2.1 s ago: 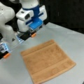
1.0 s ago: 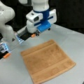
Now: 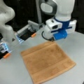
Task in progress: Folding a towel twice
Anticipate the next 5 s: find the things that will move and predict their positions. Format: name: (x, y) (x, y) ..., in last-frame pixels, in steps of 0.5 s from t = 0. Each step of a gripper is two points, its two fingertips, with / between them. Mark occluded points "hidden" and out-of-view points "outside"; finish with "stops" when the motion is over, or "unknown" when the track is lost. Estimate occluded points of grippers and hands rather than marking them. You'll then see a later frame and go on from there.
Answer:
gripper: (52, 41)/(63, 38) (55, 44)/(66, 42) (64, 47)/(76, 45) (69, 52)/(80, 51) (69, 56)/(81, 56) (69, 59)/(80, 59) (69, 61)/(81, 61) (69, 62)/(80, 61) (68, 62)/(79, 62) (68, 62)/(79, 62) (68, 64)/(79, 63)

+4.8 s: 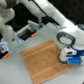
brown towel: (46, 61) (46, 61) (46, 61) (46, 61) (46, 61) (46, 61) (45, 61) (44, 61) (43, 60) (43, 59) (42, 58)
gripper: (68, 63)/(79, 63) (67, 64)/(78, 63) (67, 64)/(78, 63) (72, 64)/(76, 64) (74, 64)/(74, 64) (71, 59)/(72, 59) (69, 58)/(69, 58) (66, 54)/(67, 54) (60, 51)/(61, 51) (58, 50)/(58, 50) (58, 47)/(59, 47)

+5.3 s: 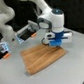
brown towel: (42, 56) (42, 55) (42, 53) (42, 51) (42, 50) stops
gripper: (57, 46)/(58, 46) (56, 45)/(56, 45) (53, 40)/(54, 40) (51, 37)/(52, 37) (51, 36)/(52, 36) (52, 35)/(52, 35) (50, 37)/(54, 37) (47, 36)/(55, 35) (43, 29)/(52, 29) (49, 32)/(59, 32) (57, 37)/(68, 37)

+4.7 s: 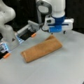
gripper: (52, 34)/(63, 34) (58, 39)/(69, 39) (58, 39)/(68, 40) (57, 41)/(68, 42) (58, 43)/(68, 44) (57, 43)/(66, 44) (55, 45)/(65, 46) (55, 45)/(65, 46) (55, 46)/(65, 46) (56, 46)/(64, 46) (58, 46)/(61, 47)

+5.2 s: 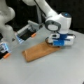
brown towel: (42, 50) (41, 49) (40, 51) (39, 53) (38, 56) (37, 56) (36, 56) (35, 55) (34, 56) (33, 56) (32, 56)
gripper: (59, 46)/(59, 46) (58, 42)/(59, 42) (54, 38)/(55, 38) (48, 44)/(48, 44) (43, 48)/(43, 47) (40, 48)/(41, 48) (35, 51)/(36, 50) (32, 54)/(33, 54) (31, 57)/(31, 56) (27, 59)/(28, 58) (26, 61)/(26, 60)

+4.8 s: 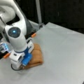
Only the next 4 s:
gripper: (26, 60)/(26, 60) (26, 62)/(27, 61) (25, 65)/(28, 61) (22, 68)/(28, 60) (21, 68)/(28, 59) (21, 64)/(29, 56) (22, 57)/(30, 49) (24, 49)/(32, 41) (30, 42)/(38, 36)

